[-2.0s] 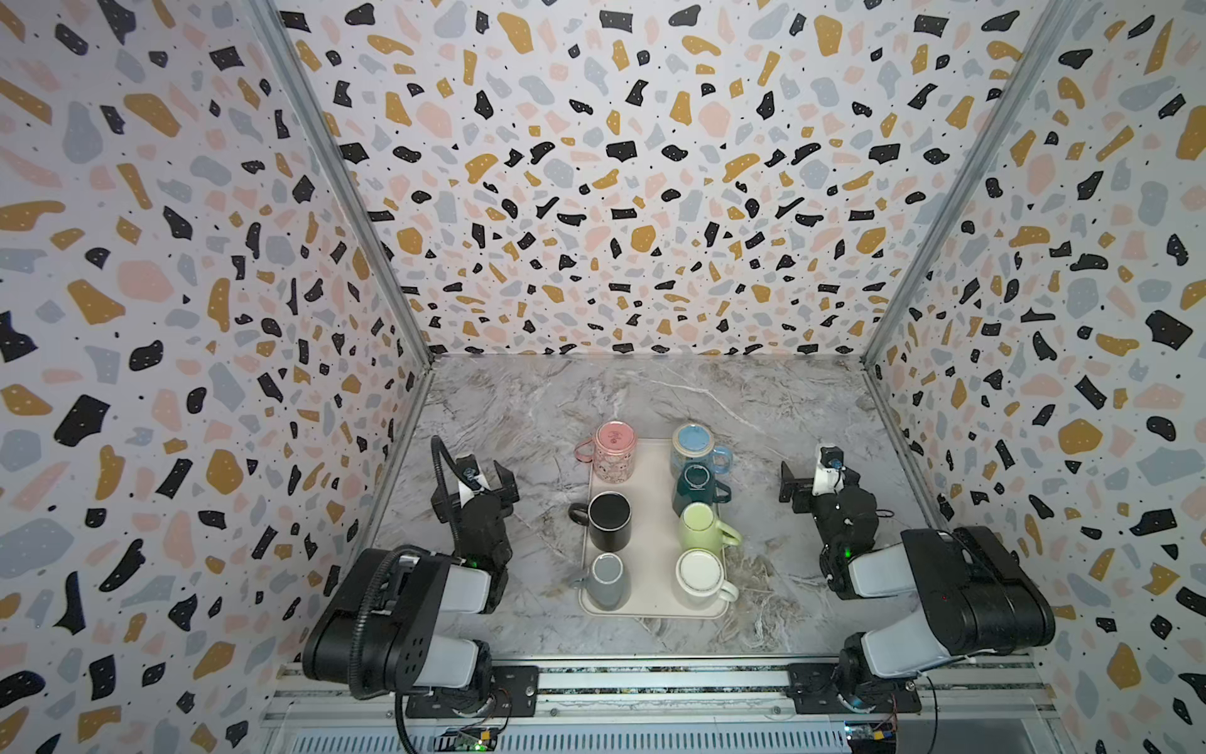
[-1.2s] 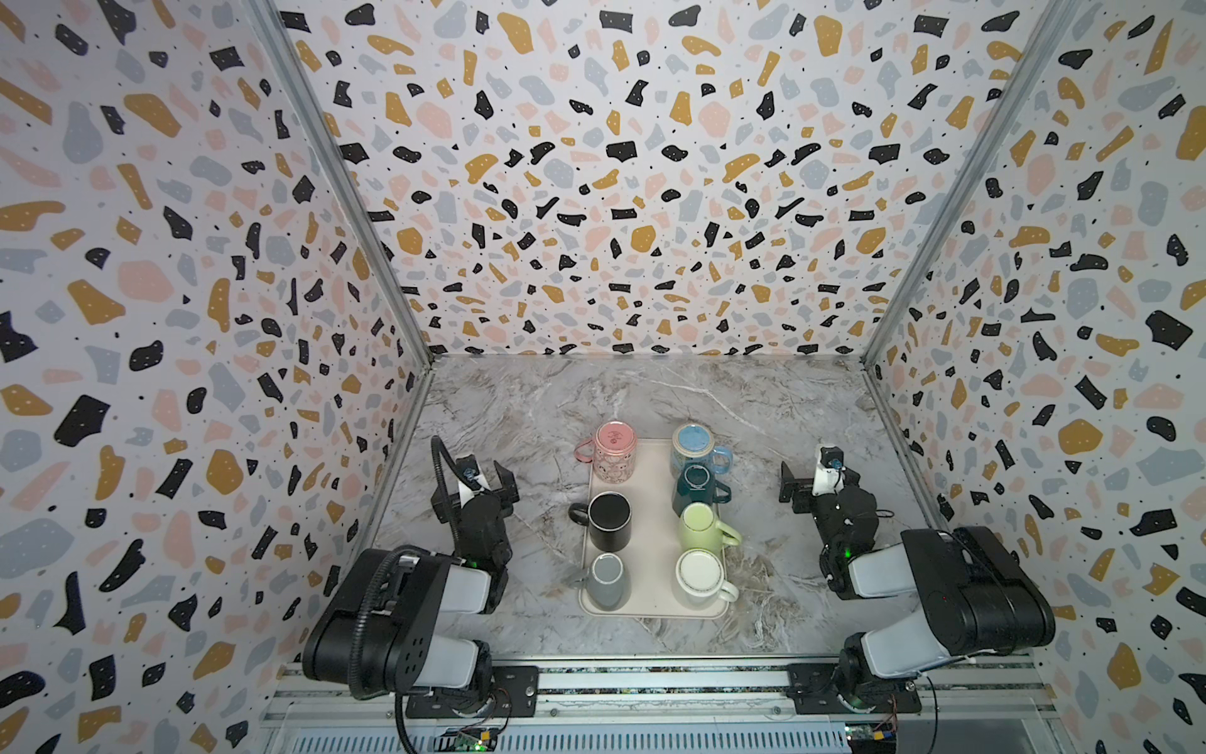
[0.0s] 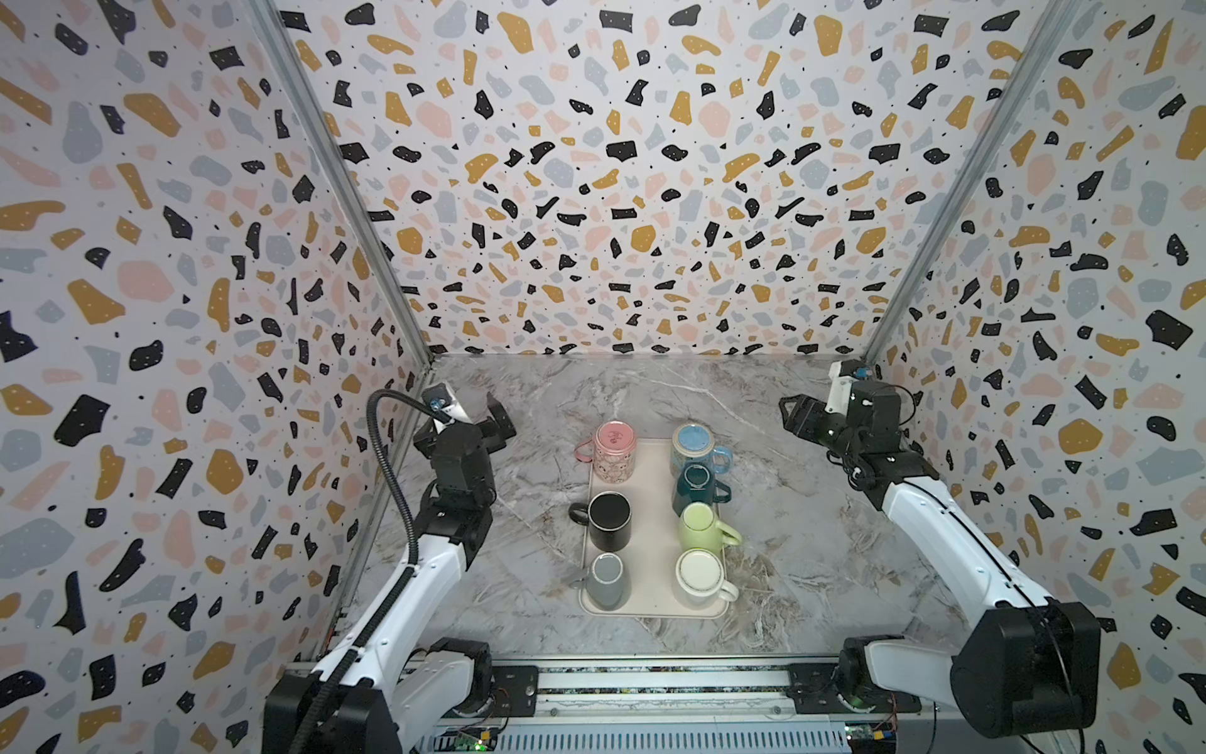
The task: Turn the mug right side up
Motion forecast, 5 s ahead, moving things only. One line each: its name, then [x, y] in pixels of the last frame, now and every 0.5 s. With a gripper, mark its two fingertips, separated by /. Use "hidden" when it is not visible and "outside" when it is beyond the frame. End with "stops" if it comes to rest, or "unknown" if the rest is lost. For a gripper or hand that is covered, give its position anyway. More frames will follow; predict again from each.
robot's left gripper: [435, 418]/[487, 397] [465, 412]/[510, 390] [486, 418]/[512, 391] [496, 414]/[519, 386] stops
robot's right gripper: [780, 402]/[807, 412] [752, 428]/[758, 454] [745, 443]/[742, 471] [734, 455]/[727, 478] [737, 449]/[728, 471] [730, 446]/[721, 467] [732, 444]/[722, 465] [732, 446]/[722, 465] [729, 438]/[719, 455] [729, 433]/[721, 444] [724, 428]/[720, 433]

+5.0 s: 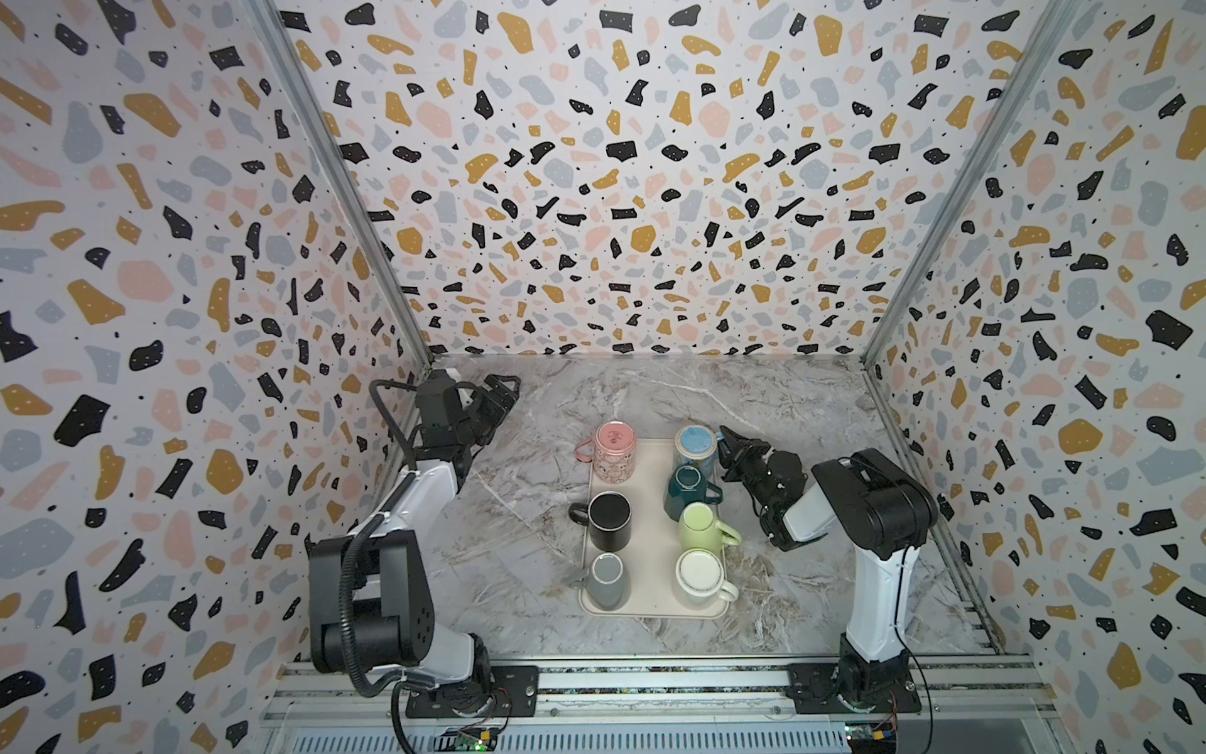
light blue mug with yellow interior: [697, 449] [696, 445] [693, 440] [691, 438] [688, 437] [685, 433] [679, 424] [674, 421] [669, 418] [664, 417] [661, 411]
robot's left gripper: [498, 410]/[518, 381] [497, 412]/[516, 382] [499, 412]/[518, 382] [499, 412]/[519, 382] [499, 412]/[519, 382] [499, 412]/[519, 382] [501, 411]/[519, 382] [501, 403]/[519, 375] [502, 383]/[519, 357] [522, 354]/[541, 331] [567, 335]/[590, 321]
robot's right gripper: [724, 428]/[720, 433] [722, 423]/[718, 428] [717, 413]/[714, 417] [713, 407]/[709, 412] [708, 404]/[705, 408] [704, 398]/[702, 402] [695, 387]/[693, 391] [686, 387]/[684, 391] [676, 390]/[674, 393] [663, 380]/[663, 382] [645, 396]/[647, 396]

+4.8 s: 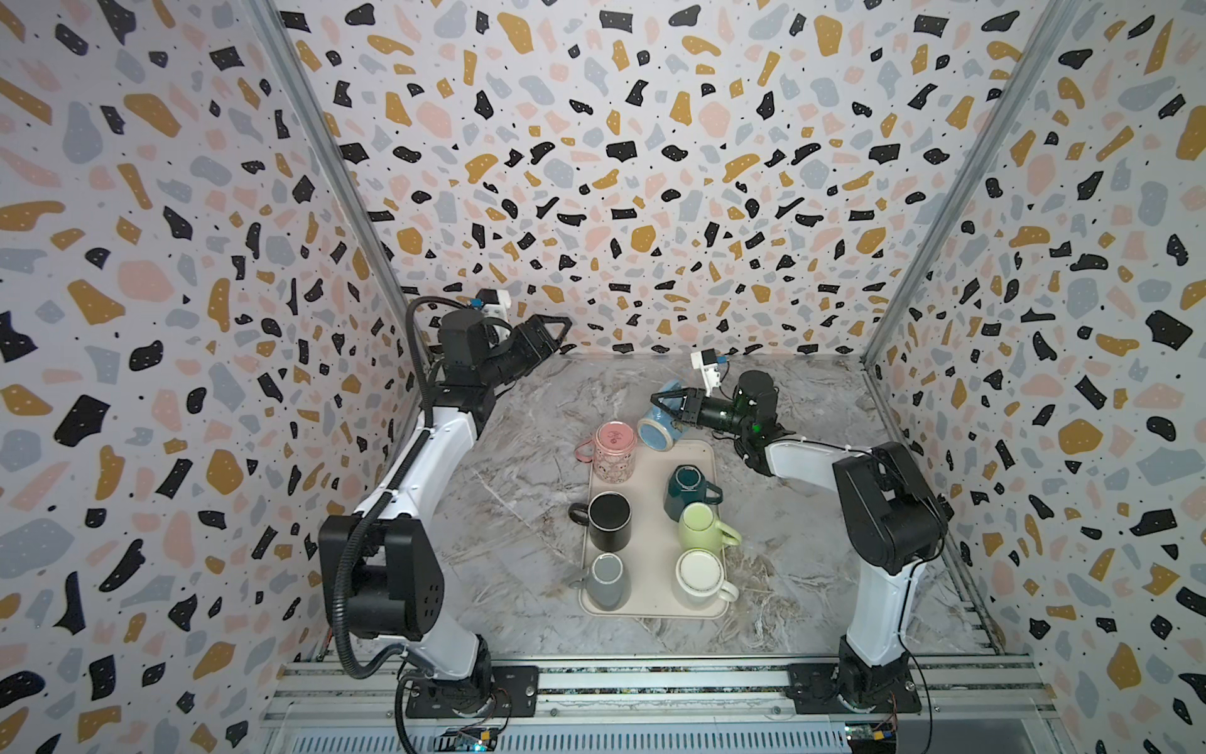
light blue mug with yellow interior: [661, 420] [661, 398] [656, 397] [651, 395] stops
robot's left gripper: [550, 340]/[571, 323] [577, 334]/[601, 327] [603, 341]/[627, 345] [611, 367]/[634, 375] [612, 373]/[634, 383] [612, 382]/[632, 393] [614, 385]/[634, 395] [613, 382]/[634, 392] [614, 379]/[635, 388] stops
robot's right gripper: [651, 396]/[652, 397] [637, 400]/[639, 398] [626, 428]/[629, 424] [615, 426]/[618, 421] stops

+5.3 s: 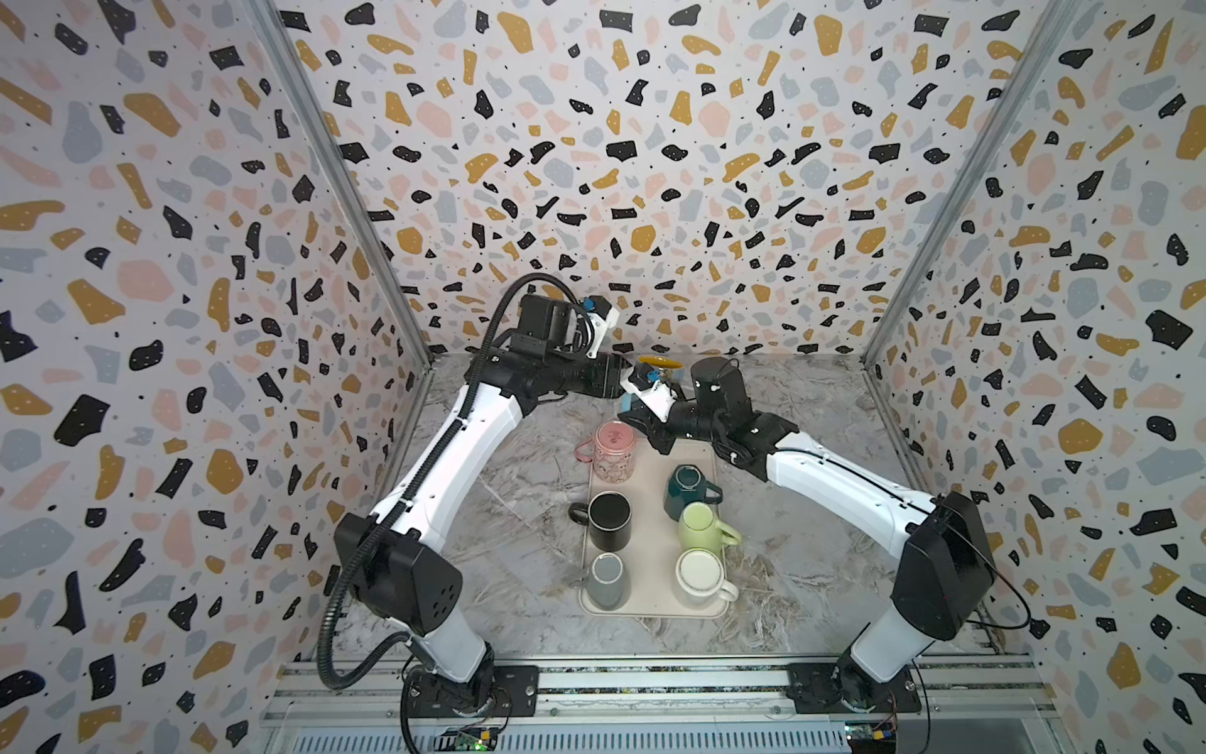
light blue mug with yellow interior: [652, 385] [648, 385] [646, 385] [644, 383] [646, 377] [646, 377] [628, 389] [609, 379] [574, 380] [549, 374] [549, 383]
robot's left gripper: [623, 375]/[644, 380] [629, 384]/[650, 388] [631, 388]/[644, 391] [635, 391]/[641, 392] [635, 385]/[641, 386] [634, 379]/[641, 380] [623, 386]/[629, 386] [599, 363]/[606, 363] [566, 379]/[572, 378] [549, 380]/[555, 379] [549, 385]/[556, 385]
robot's right gripper: [617, 416]/[619, 411] [612, 415]/[614, 410] [611, 416]/[614, 411] [612, 416]/[615, 411] [614, 412]/[616, 406] [617, 406]/[619, 401] [610, 414]/[613, 406] [629, 386]/[632, 382] [652, 375]/[654, 372] [664, 383]/[666, 380] [668, 388]/[670, 386]

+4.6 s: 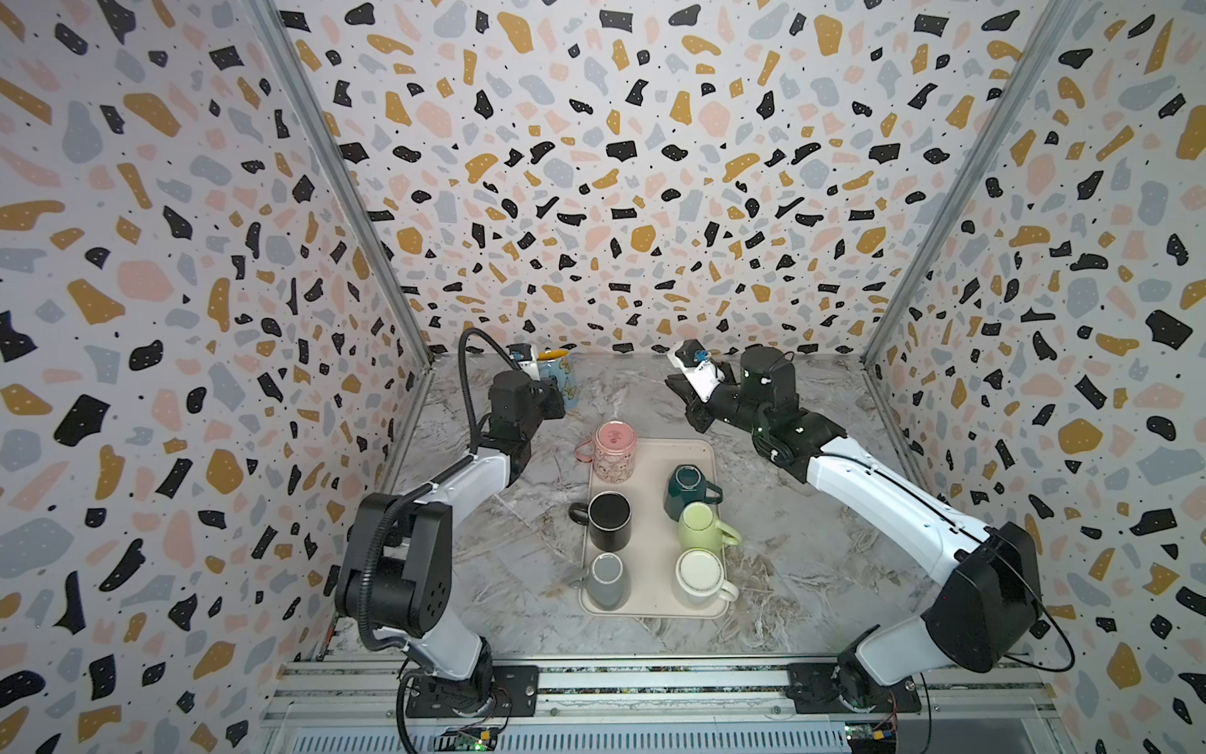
light blue mug with yellow interior: [548, 373] [549, 385] [551, 392] stops
robot's left gripper: [548, 379]/[555, 379] [549, 387]/[556, 386] [552, 397]/[559, 396] [554, 396]/[560, 395] [558, 400]/[564, 400] [560, 405]/[566, 405] [560, 409]/[567, 409] [560, 411]/[567, 410] [562, 424]/[570, 424] [556, 421]/[570, 420] [557, 417]/[576, 416]
robot's right gripper: [665, 383]/[667, 380] [668, 389]/[670, 387] [670, 392]/[672, 390] [672, 392]/[674, 389] [672, 395]/[674, 393] [674, 398]/[676, 396] stops

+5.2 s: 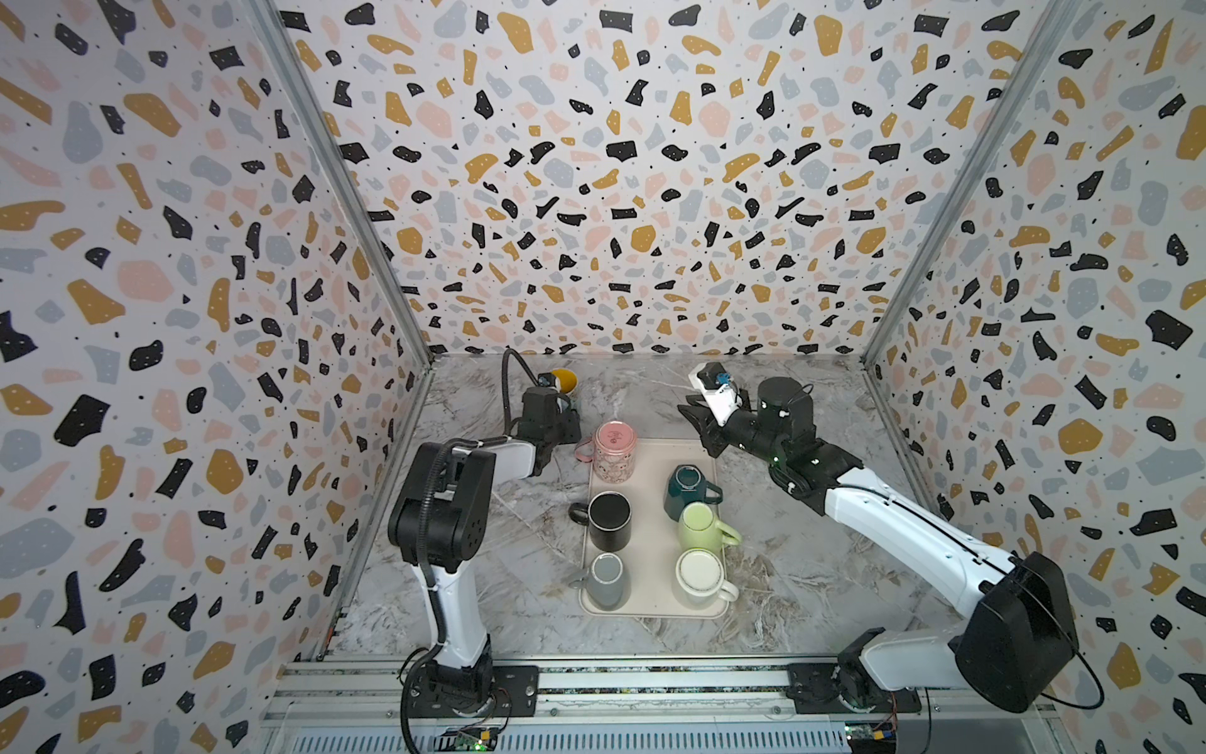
robot's right gripper: [679, 407]/[686, 399] [678, 413]/[705, 392] [737, 411]/[757, 423] [738, 467]/[741, 490] [733, 473]/[732, 498] [724, 465]/[724, 496] [719, 474]/[721, 507] [710, 473]/[713, 503] [704, 476]/[707, 498] [702, 476]/[704, 491] [699, 470]/[700, 479]

